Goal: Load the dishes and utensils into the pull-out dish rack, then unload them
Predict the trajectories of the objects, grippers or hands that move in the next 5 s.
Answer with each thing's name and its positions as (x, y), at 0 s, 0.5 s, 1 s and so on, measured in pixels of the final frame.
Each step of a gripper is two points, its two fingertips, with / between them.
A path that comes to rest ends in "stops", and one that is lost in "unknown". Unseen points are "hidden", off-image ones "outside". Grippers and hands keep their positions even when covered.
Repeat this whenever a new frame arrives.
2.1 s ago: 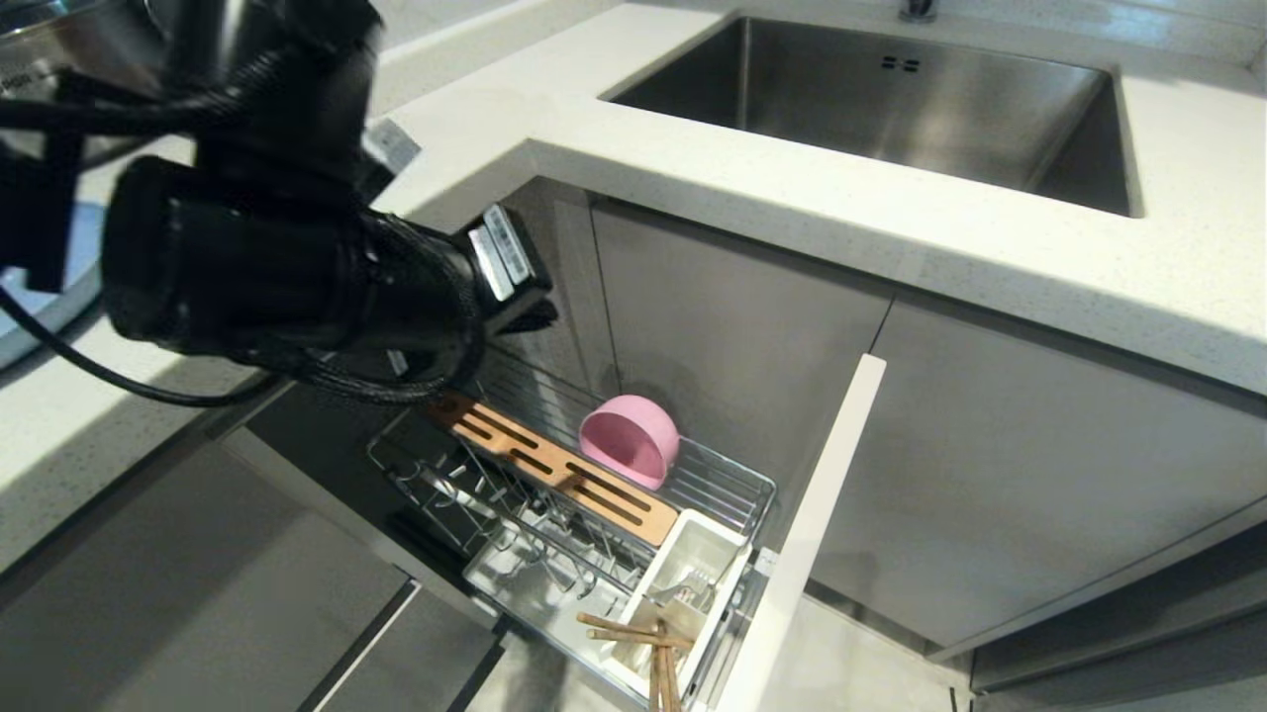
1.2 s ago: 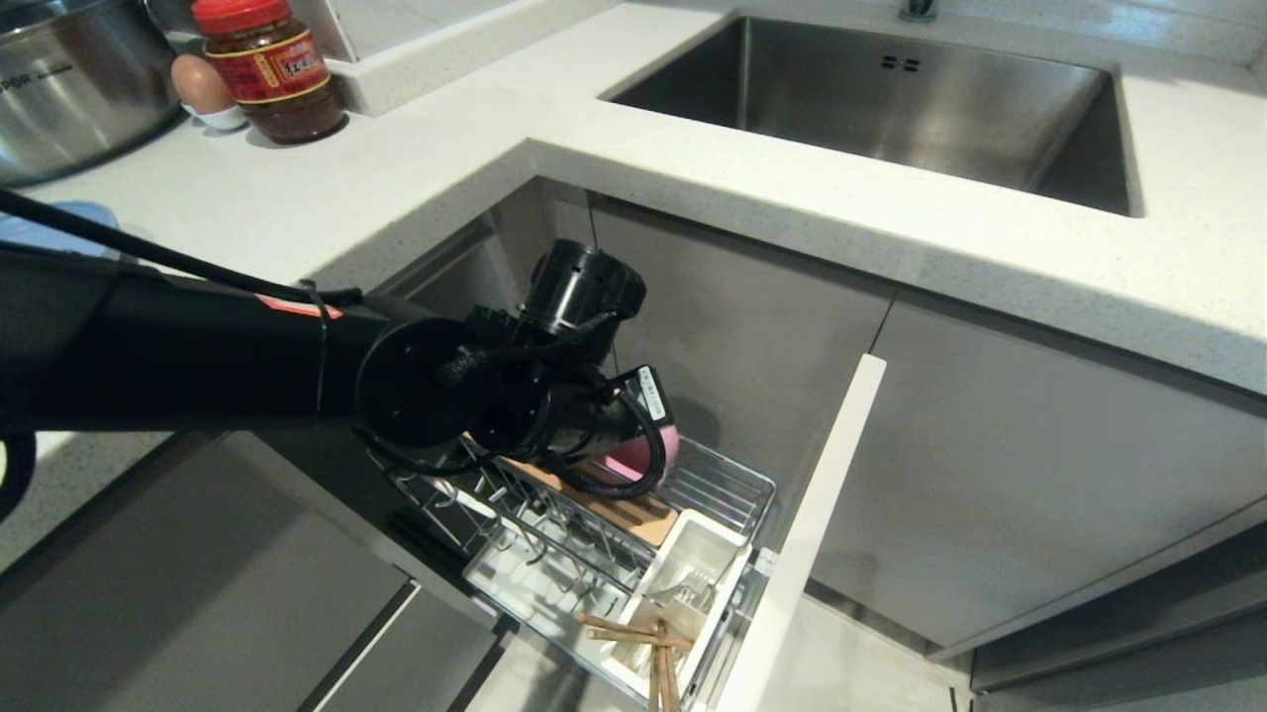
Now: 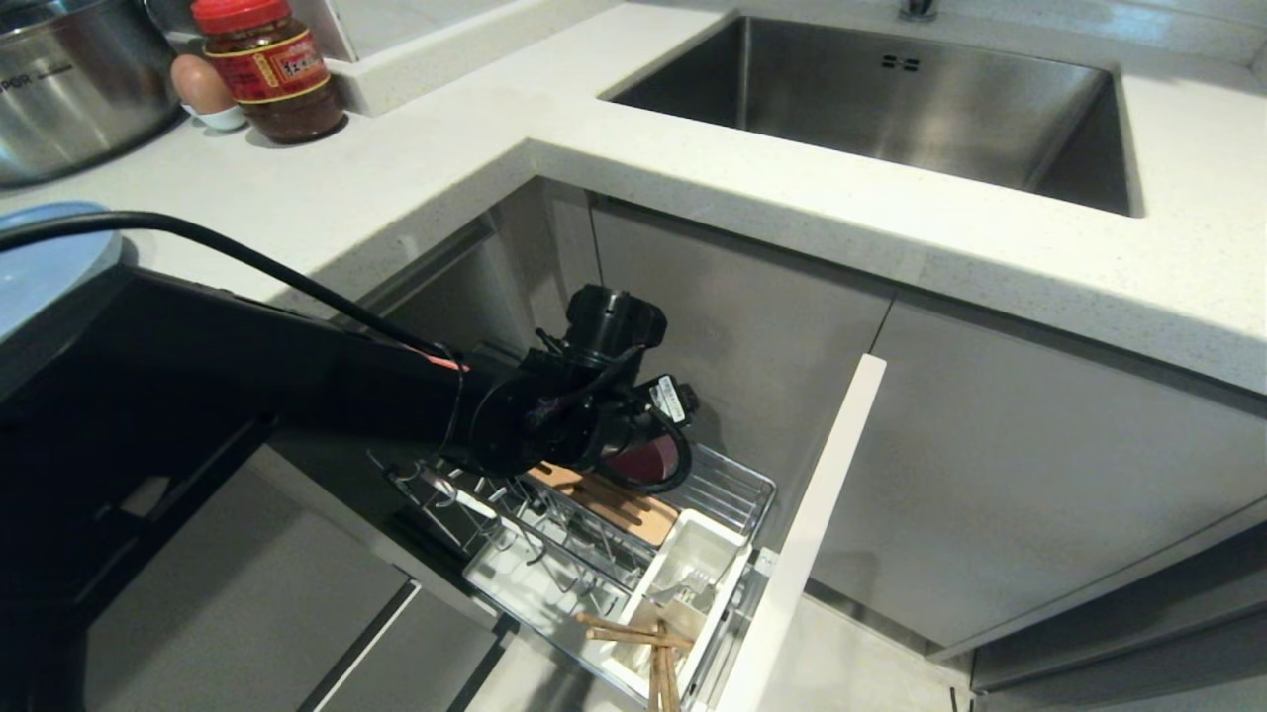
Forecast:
pink bowl: (630, 441) (618, 435) (609, 426) (592, 386) (522, 284) (287, 126) hidden hidden hidden hidden hidden
robot's left gripper: (621, 434)/(696, 405) (648, 429)/(672, 420) (660, 423)/(663, 422) (648, 377)/(650, 376) (602, 271)/(605, 269) (383, 42)/(386, 38) outside outside outside outside outside

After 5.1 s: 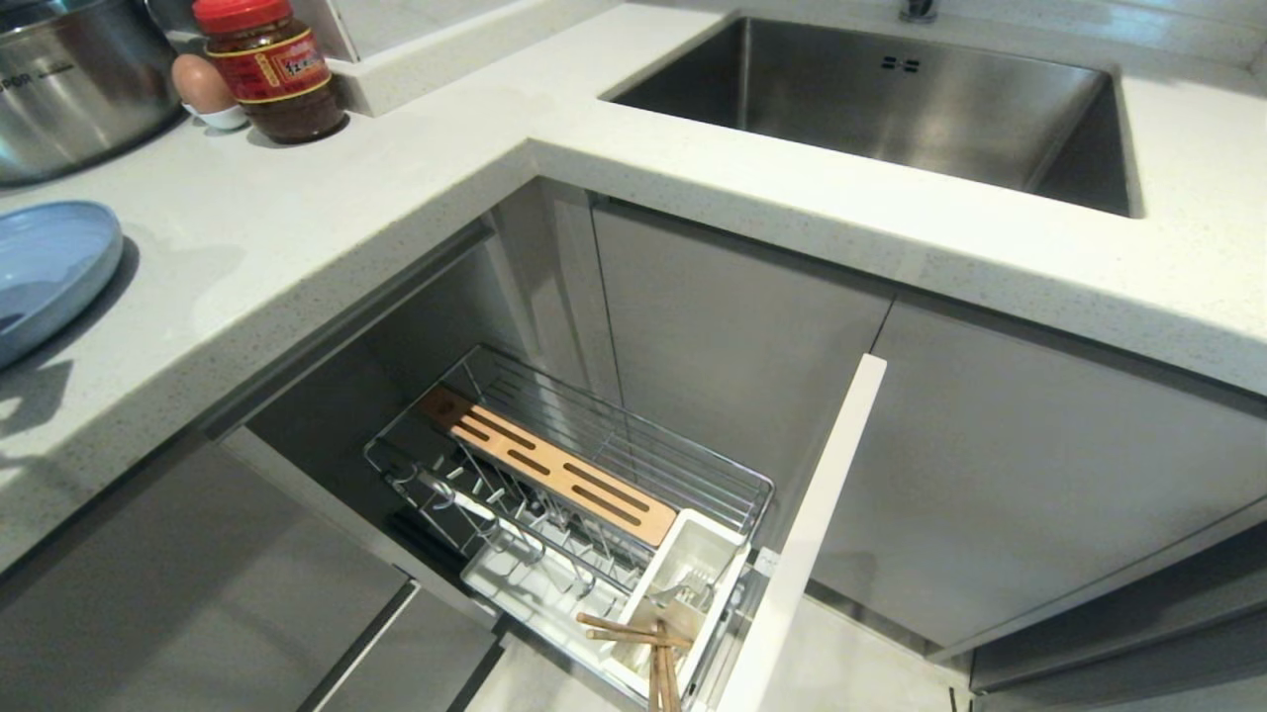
robot's left gripper: outside outside outside outside outside outside outside outside (272, 144)/(274, 142) (553, 366)/(555, 365) (640, 486)/(642, 485)

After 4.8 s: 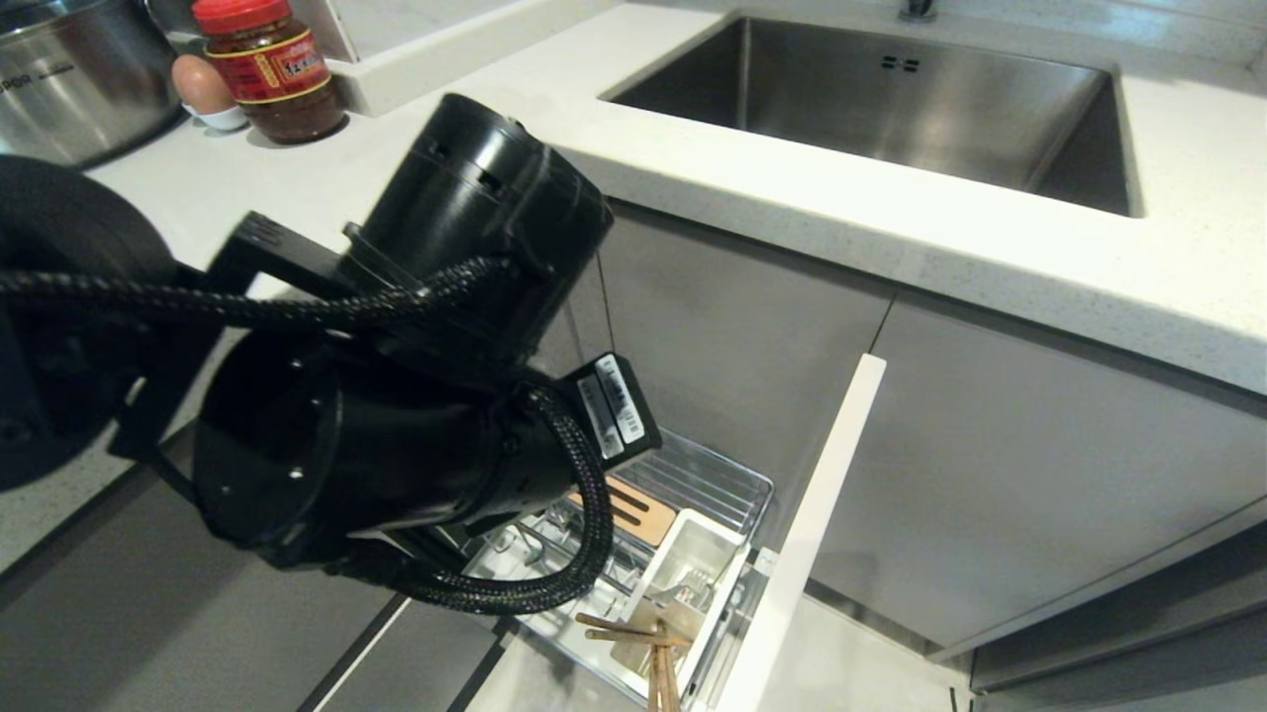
robot's left gripper: (615, 452)/(617, 451) (663, 532)/(665, 532) (653, 555)/(654, 555) (636, 610)/(645, 607) (610, 626)/(689, 601) (628, 627)/(728, 593) (627, 605)/(729, 568) (637, 606)/(741, 566) stops

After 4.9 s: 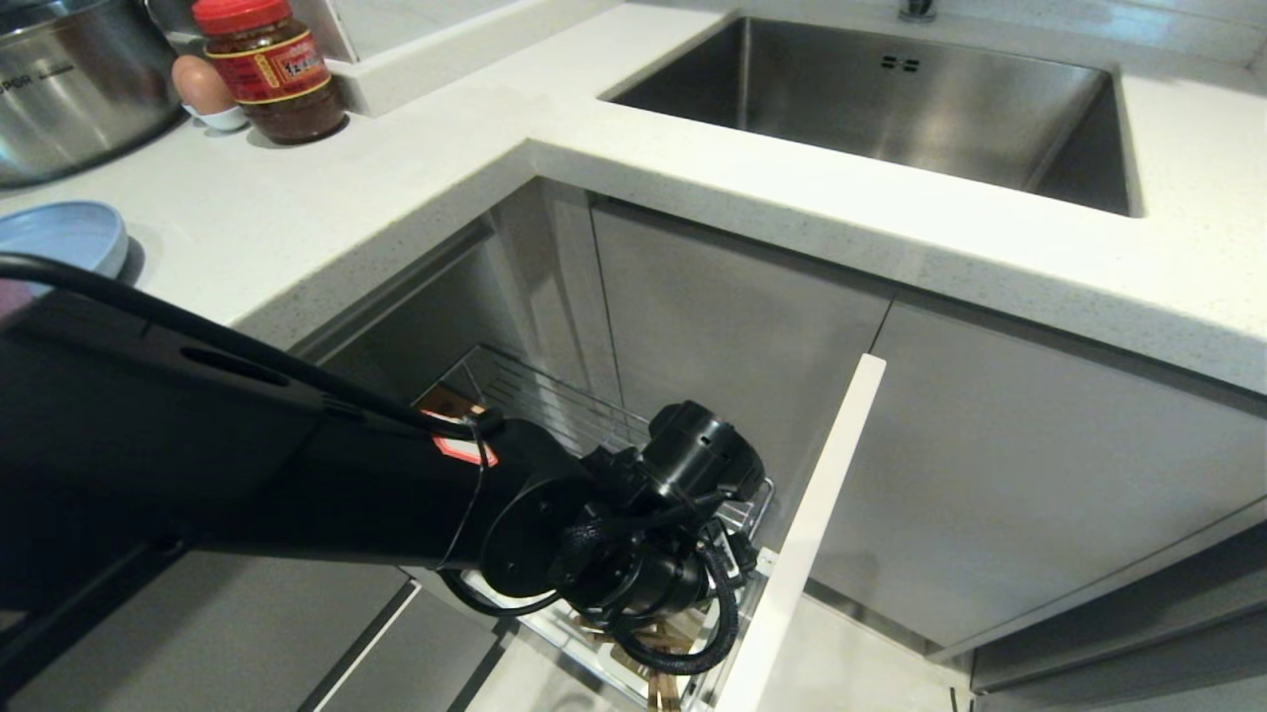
robot's left gripper: (643, 608)/(746, 569) (646, 603)/(735, 571) (680, 587)/(691, 583) (684, 586)/(686, 585) (660, 599)/(714, 581) (649, 616)/(737, 589) (645, 622)/(744, 591) (651, 626)/(754, 589) (659, 625)/(748, 592) (699, 615)/(704, 613) (700, 612)/(705, 610)

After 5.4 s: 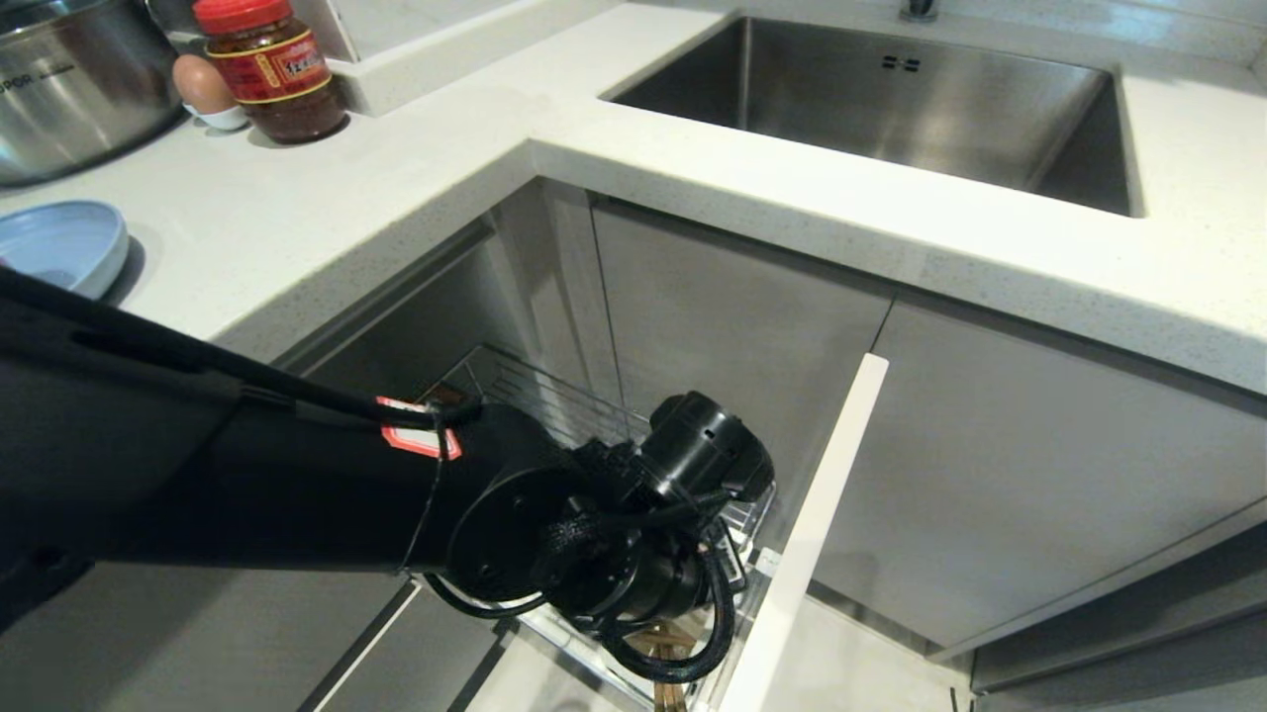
metal fork: hidden hidden hidden (581, 510) (416, 339) (251, 169) hidden hidden hidden hidden hidden
robot's left gripper: (692, 590)/(697, 589) (670, 576)/(675, 575) (646, 556)/(651, 554) (621, 541)/(626, 539) (536, 442)/(542, 440) (248, 190)/(252, 184) outside outside outside outside outside

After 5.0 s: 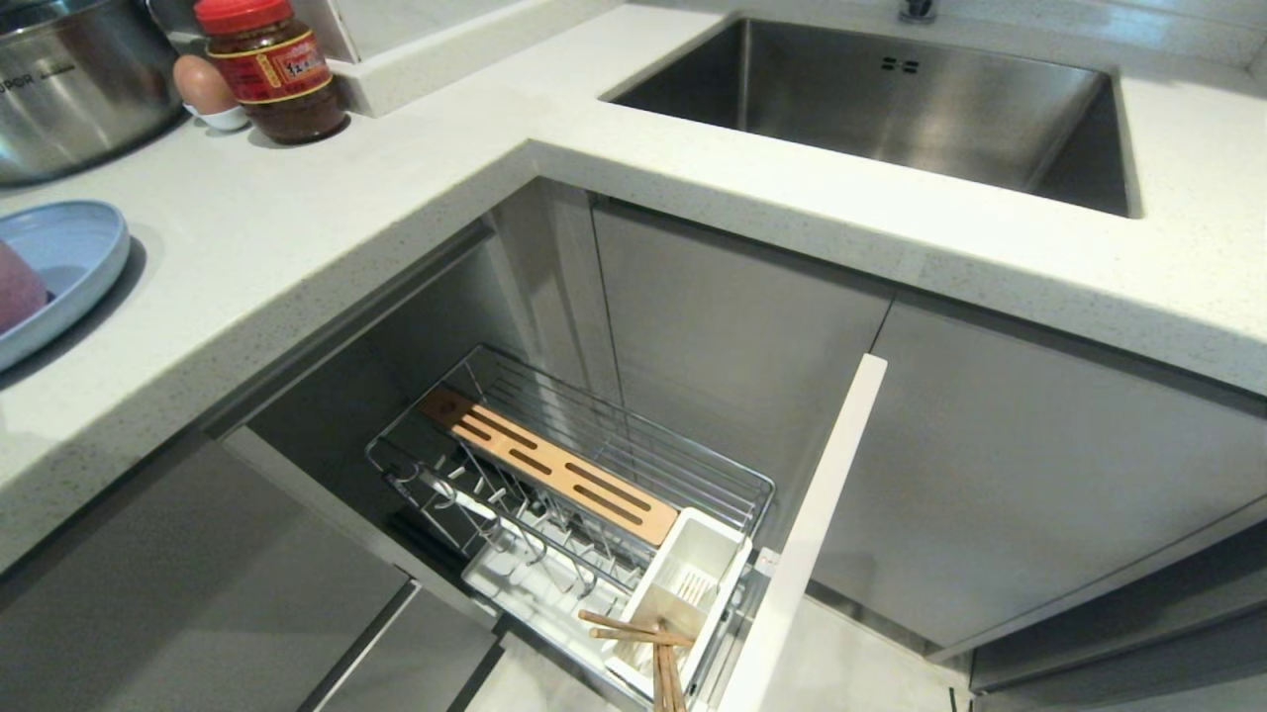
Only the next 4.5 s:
pink bowl: (2, 291) (4, 284) (6, 278) (6, 275) (9, 270) (14, 267) (14, 267) (14, 267) hidden hidden
robot's left gripper: outside outside outside outside outside outside outside outside outside (409, 301)/(411, 300)

